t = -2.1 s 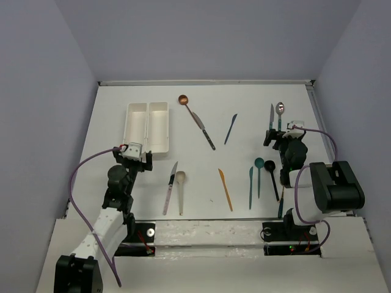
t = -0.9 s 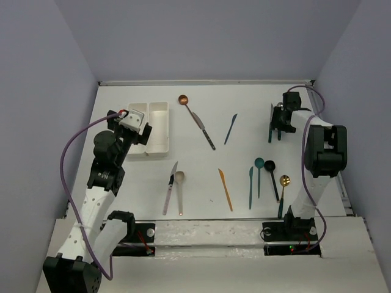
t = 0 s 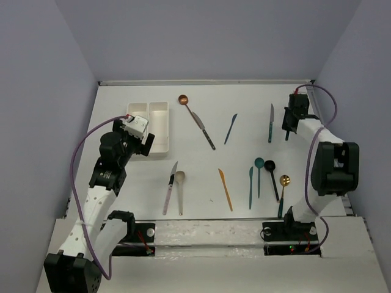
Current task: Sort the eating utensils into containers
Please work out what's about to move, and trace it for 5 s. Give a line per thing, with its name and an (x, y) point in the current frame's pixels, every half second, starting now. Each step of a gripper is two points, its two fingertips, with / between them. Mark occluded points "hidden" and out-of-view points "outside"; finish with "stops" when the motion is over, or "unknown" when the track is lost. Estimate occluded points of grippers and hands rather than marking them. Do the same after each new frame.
silver spoon with green handle: (289, 120) (241, 89) (174, 106) (164, 107) (160, 109) (139, 115) (135, 120) (140, 126) (139, 129) stops
robot's left gripper: (129, 127)/(149, 136) (144, 112)/(162, 125) (154, 112)/(170, 122) (151, 105)/(167, 113) (160, 110)/(164, 112) (146, 111)/(146, 111) (138, 121)/(138, 121) (143, 125)/(143, 125) (137, 126)/(143, 127) (132, 114)/(140, 115) (131, 108)/(141, 111)
robot's right gripper: (289, 127)/(289, 127) (240, 104)/(241, 104) (177, 120)/(177, 120) (167, 123)/(167, 122) (161, 124)/(162, 124) (158, 132)/(172, 126) (193, 134)/(208, 130) (204, 135)/(218, 131) (209, 131)/(221, 128) (245, 130)/(258, 131) (265, 136)/(277, 139)

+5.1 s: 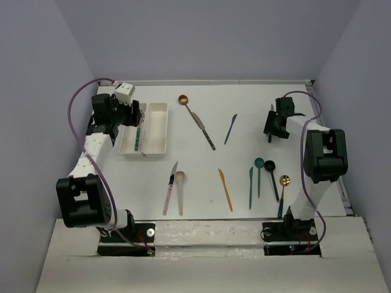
steel knife with green handle: (271, 123) (272, 123) (275, 112) (250, 98) (186, 104) (184, 105) (181, 107) (154, 113) (156, 127) (158, 131) (161, 132)
robot's left gripper: (130, 111)/(141, 114) (130, 116)/(142, 120) (131, 116)/(142, 120) (153, 111)/(163, 118) (176, 109)/(188, 118) (173, 107)/(184, 113) (183, 111)/(183, 111) (156, 114)/(156, 114) (161, 127)/(161, 127) (158, 128)/(164, 129) (155, 124)/(163, 125)
robot's right gripper: (267, 133)/(279, 136) (268, 132)/(275, 133) (273, 137)/(273, 137) (254, 106)/(254, 106) (192, 123)/(192, 123) (181, 122)/(181, 122) (178, 124)/(179, 124) (185, 134)/(199, 129) (194, 139)/(208, 134) (196, 138)/(211, 133) (236, 145)/(251, 145)

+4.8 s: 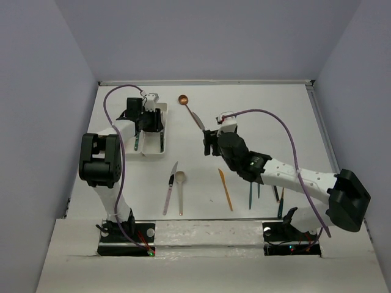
black spoon: (272, 180) (272, 180) (272, 180) (272, 180) (272, 180) (272, 177) (272, 160) (232, 123) (199, 112) (188, 113) (181, 114)
robot's left gripper: (157, 126)/(163, 127) (153, 113)/(162, 115) (144, 112)/(155, 116) (142, 109)/(155, 114) (142, 109)/(154, 114) (142, 110)/(154, 115) (141, 109)/(153, 114) (160, 114)/(171, 122) (183, 118)/(194, 132) (181, 117)/(189, 124) (182, 120)/(182, 120)
robot's right gripper: (205, 139)/(220, 135) (249, 166)/(266, 167) (263, 178)/(279, 178) (263, 171)/(278, 172) (265, 171)/(275, 172) (264, 168)/(274, 169) (265, 150)/(276, 152) (228, 111)/(237, 113) (191, 104)/(200, 106) (179, 107)/(187, 109) (175, 108)/(183, 110)

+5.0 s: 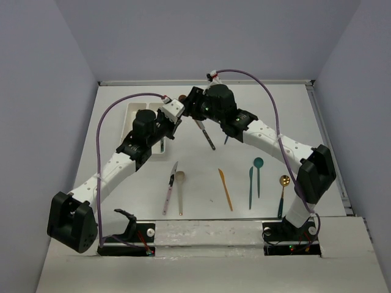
black spoon: (181, 114) (155, 114) (135, 120) (133, 126) (134, 129) stops
robot's left gripper: (182, 120)/(182, 120) (158, 115)/(158, 115) (137, 122)/(137, 122) (137, 127)/(139, 128) (136, 126)/(139, 127) (133, 118)/(139, 119) (135, 119)/(141, 121) stops
robot's right gripper: (175, 108)/(183, 110) (185, 112)/(198, 114) (200, 118)/(214, 118) (200, 122)/(215, 122) (201, 126)/(216, 126) (254, 150)/(272, 154) (272, 173)/(290, 176) (276, 176)/(291, 180) (277, 158)/(291, 169) (284, 169)/(293, 189) (285, 181)/(289, 198)

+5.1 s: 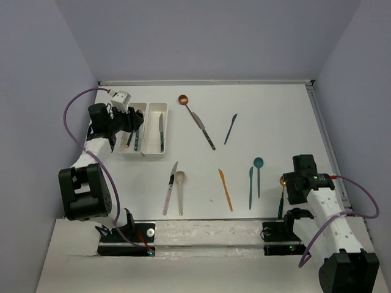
gold spoon with dark teal handle: (282, 196) (281, 195) (277, 186) (272, 184) (271, 185) (269, 187) (269, 189) (270, 185) (258, 146) (199, 114) (169, 118)
robot's left gripper: (137, 117)/(143, 119) (137, 117)/(143, 119) (137, 117)/(143, 119) (137, 117)/(143, 119) (138, 117)/(144, 120) (140, 117)/(146, 119) (140, 117)/(146, 120) (140, 117)/(146, 120) (139, 115)/(146, 120) (162, 111)/(170, 119) (164, 113)/(173, 119)
robot's right gripper: (285, 182)/(289, 198) (280, 185)/(284, 197) (273, 174)/(278, 184) (267, 169)/(274, 175) (263, 177)/(272, 183) (261, 187)/(271, 194) (263, 195)/(264, 196) (264, 191)/(266, 192) (253, 155)/(255, 155) (198, 122)/(200, 122) (169, 127)/(170, 126)

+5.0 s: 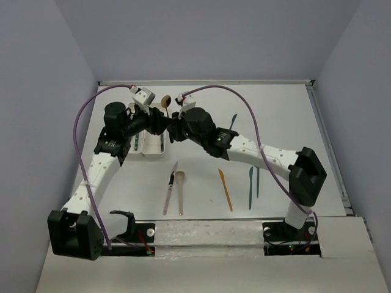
gold spoon with dark teal handle: (169, 118) (164, 118) (161, 120) (131, 125) (134, 130) (136, 133) stops
robot's left gripper: (164, 113)/(173, 119) (164, 113)/(170, 116) (165, 115)/(165, 115) (134, 121)/(134, 121) (137, 127)/(137, 127) (138, 128)/(141, 129) (137, 127)/(141, 128) (134, 116)/(139, 117) (132, 112)/(139, 113) stops
robot's right gripper: (169, 127)/(170, 126) (164, 127)/(166, 126) (157, 131)/(170, 125) (166, 146)/(184, 138) (173, 147)/(190, 140) (178, 145)/(197, 139) (225, 155)/(234, 155) (251, 180)/(258, 183) (251, 180)/(263, 185) (253, 181)/(263, 184) (258, 178)/(266, 180)

